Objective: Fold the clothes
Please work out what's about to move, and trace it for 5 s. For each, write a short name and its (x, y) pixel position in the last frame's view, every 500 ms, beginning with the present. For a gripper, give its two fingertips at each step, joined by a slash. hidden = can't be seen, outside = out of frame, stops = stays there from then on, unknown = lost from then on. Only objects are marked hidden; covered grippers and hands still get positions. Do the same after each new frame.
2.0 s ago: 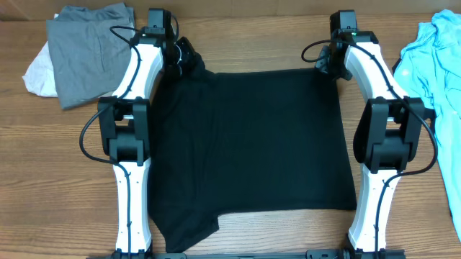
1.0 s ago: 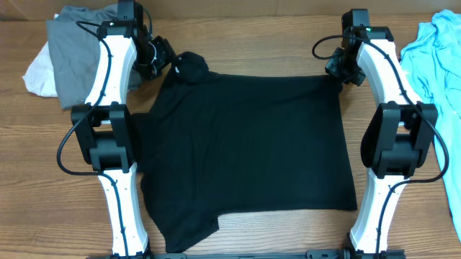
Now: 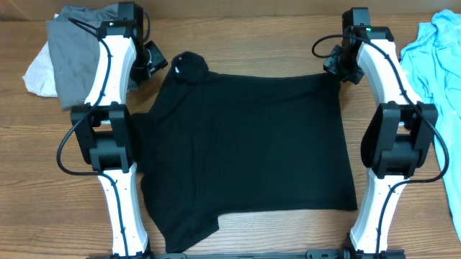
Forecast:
black t-shirt: (241, 147) (241, 147) (241, 147) (241, 147) (240, 149) (239, 154) (238, 159) (238, 161) (238, 163) stops
robot's left gripper: (148, 78)/(162, 68) (166, 68)/(179, 59) (172, 65)/(183, 56) (180, 72)/(182, 71) (178, 80)/(178, 80) (158, 91)/(158, 91) (154, 111)/(154, 111) (149, 118)/(149, 118) (143, 127)/(143, 127) (139, 147)/(143, 146) (128, 142)/(149, 135)
robot's right gripper: (338, 76)/(338, 76) (336, 76)/(336, 76) (335, 76)/(335, 76) (335, 76)/(335, 76) (336, 79)/(336, 79) (343, 85)/(343, 86) (351, 102)/(351, 102) (356, 108)/(356, 108) (351, 120)/(351, 120) (346, 125)/(347, 127) (338, 111)/(361, 129)

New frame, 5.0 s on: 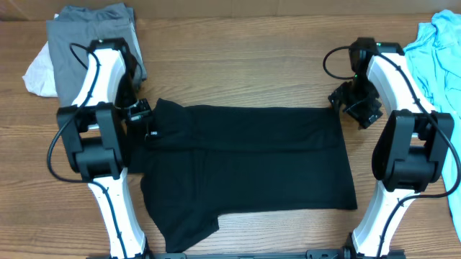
black t-shirt: (237, 165) (237, 165) (237, 165) (237, 165) (237, 165) (235, 165) (235, 165) (235, 165) (222, 165) stops
robot's left gripper: (128, 142)/(149, 135) (120, 122)/(150, 110) (173, 117)/(173, 117) (172, 135)/(173, 135) (142, 156)/(143, 156) (140, 142)/(140, 142) (186, 129)/(186, 129) (185, 142)/(185, 142) (159, 145)/(159, 145) (168, 136)/(168, 136) (164, 137)/(175, 134)
robot's right gripper: (338, 111)/(361, 129) (330, 100)/(357, 118) (319, 104)/(344, 116) (314, 105)/(339, 117) (314, 107)/(339, 119) (312, 109)/(335, 120) (305, 133)/(307, 134) (315, 143)/(317, 143) (338, 148)/(338, 148) (308, 116)/(308, 116) (297, 128)/(297, 128)

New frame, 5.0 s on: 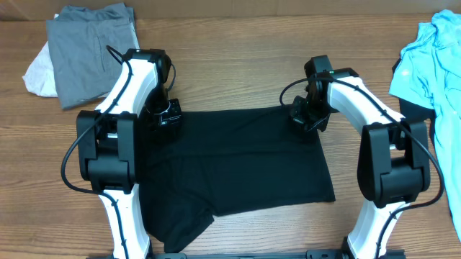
black t-shirt: (222, 165) (222, 165) (237, 159) (247, 155) stops
robot's left gripper: (164, 137)/(175, 134) (156, 139)/(185, 130) (168, 132)/(196, 120) (174, 123)/(200, 111) (146, 88)/(181, 76) (144, 115)/(183, 104) (182, 176)/(225, 184) (186, 225)/(221, 233) (196, 235)/(227, 245) (194, 227)/(222, 237) (200, 228)/(214, 233)
robot's right gripper: (297, 128)/(297, 128) (300, 126)/(300, 126) (332, 117)/(332, 117) (338, 93)/(365, 113) (377, 52)/(410, 81) (381, 83)/(414, 117) (363, 131)/(397, 161) (353, 125)/(383, 154) (373, 125)/(399, 157) (374, 125)/(400, 157) (361, 144)/(385, 175)

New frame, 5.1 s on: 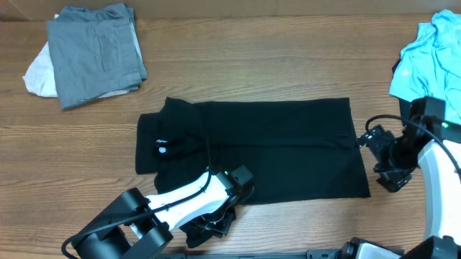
black t-shirt: (247, 155) (247, 155) (247, 155) (247, 155) (247, 155) (245, 152) (242, 145) (241, 138) stops
robot's left gripper: (201, 228)/(213, 233) (202, 229)/(210, 231) (202, 229)/(210, 231) (202, 229)/(210, 232) (204, 231)/(205, 231) (216, 210)/(217, 210) (195, 179)/(195, 179) (198, 154)/(198, 154) (188, 138)/(189, 138) (184, 132)/(190, 132) (174, 131)/(194, 131)
robot's right gripper: (355, 149)/(378, 180) (344, 171)/(362, 199) (343, 184)/(350, 196) (345, 188)/(353, 205) (349, 196)/(349, 196) (348, 184)/(348, 184) (347, 160)/(347, 160) (349, 146)/(349, 146) (340, 131)/(340, 131) (339, 126)/(339, 127) (338, 108)/(342, 134)

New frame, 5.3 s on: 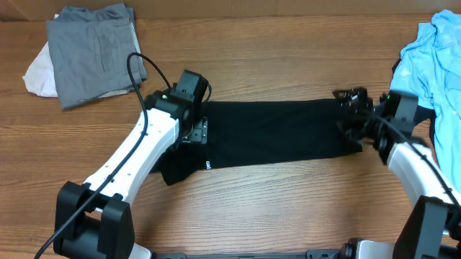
robot's left gripper: (164, 133)/(194, 134) (171, 140)/(199, 142) (179, 146)/(203, 149) (178, 145)/(194, 148) (178, 134)/(190, 136) (181, 139)/(186, 139) (163, 135)/(172, 135) (140, 127)/(175, 126) (186, 129)/(207, 126) (201, 149)/(219, 140) (199, 146)/(214, 134)
robot's right gripper: (333, 92)/(338, 120) (319, 84)/(331, 111) (315, 87)/(329, 113) (317, 93)/(333, 118) (318, 98)/(336, 123) stops

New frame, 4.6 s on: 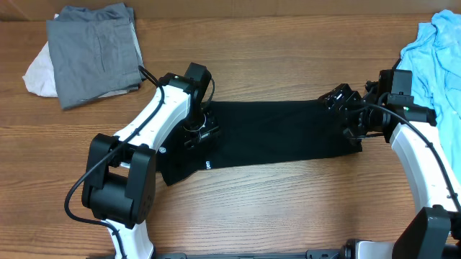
robot's left gripper: (199, 147)/(216, 138) (200, 143)/(213, 133) (209, 125)/(212, 123) (198, 112)/(211, 103) (169, 102)/(197, 84) (199, 143)/(199, 143) (177, 156)/(177, 156) (155, 159)/(156, 159) (123, 165)/(123, 165) (129, 152)/(129, 152) (167, 131)/(167, 131)
robot's right gripper: (318, 101)/(337, 126) (318, 101)/(337, 126) (318, 102)/(337, 127) (321, 108)/(340, 130) (325, 123)/(335, 131) (328, 132)/(328, 132) (322, 138)/(322, 138) (323, 136)/(323, 136) (328, 138)/(328, 138) (364, 100)/(373, 110) (375, 106)/(380, 113)

